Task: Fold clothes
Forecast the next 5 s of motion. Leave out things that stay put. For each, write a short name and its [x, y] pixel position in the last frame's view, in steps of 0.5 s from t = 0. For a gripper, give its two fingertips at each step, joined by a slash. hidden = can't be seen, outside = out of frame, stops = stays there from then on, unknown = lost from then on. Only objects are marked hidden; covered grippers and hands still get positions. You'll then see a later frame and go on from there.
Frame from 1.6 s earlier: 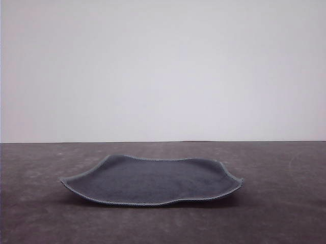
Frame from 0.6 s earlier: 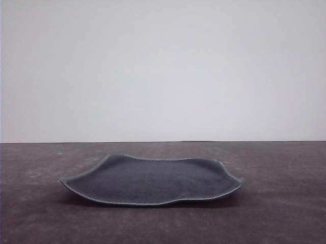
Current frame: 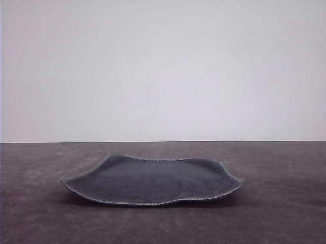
grey and purple cloth: [152, 181] [152, 181] [152, 181] [152, 181] [152, 181] [152, 181] [152, 181] [153, 180] [155, 176] [156, 174] [156, 180]
robot's left gripper: outside outside/[0, 57] [7, 99]/[34, 80] [64, 137]/[87, 121] [92, 157]/[113, 142] [106, 163]/[125, 150] [115, 161]/[132, 148] [120, 158]/[127, 153] [119, 160]/[119, 159] [111, 142]/[112, 142] [101, 140]/[101, 139]
robot's right gripper: outside [317, 51]/outside [279, 77]/[301, 96] [239, 122]/[257, 140] [222, 145]/[237, 162] [204, 144]/[217, 160] [198, 145]/[211, 162] [203, 151]/[206, 155] [204, 152]/[204, 152] [208, 139]/[208, 139] [217, 131]/[217, 131]

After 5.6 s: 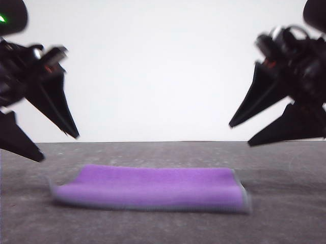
grey and purple cloth: [155, 189] [155, 189] [155, 189] [155, 189] [155, 189] [144, 187] [126, 185] [107, 183] [98, 182] stops
robot's left gripper: [48, 160]/[74, 143] outside/[16, 94] outside outside outside outside outside outside outside outside outside
robot's right gripper: [227, 126]/[240, 141] [249, 112]/[266, 130] [236, 143]/[256, 162] [212, 173]/[229, 193] [214, 187]/[214, 187] [178, 148]/[178, 148] [103, 119]/[103, 119] [59, 127]/[80, 153] [150, 91]/[169, 108] [263, 82]/[284, 92] [286, 99]/[287, 99]

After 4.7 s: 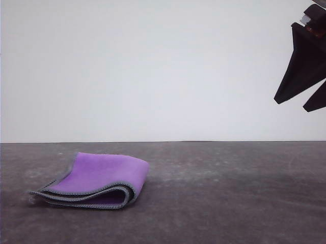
robot's right gripper: [277, 97]/[299, 105] [286, 98]/[286, 98] [276, 83]/[277, 84] [267, 64]/[267, 64] [262, 50]/[263, 50] [262, 48]/[262, 49] outside outside outside stops

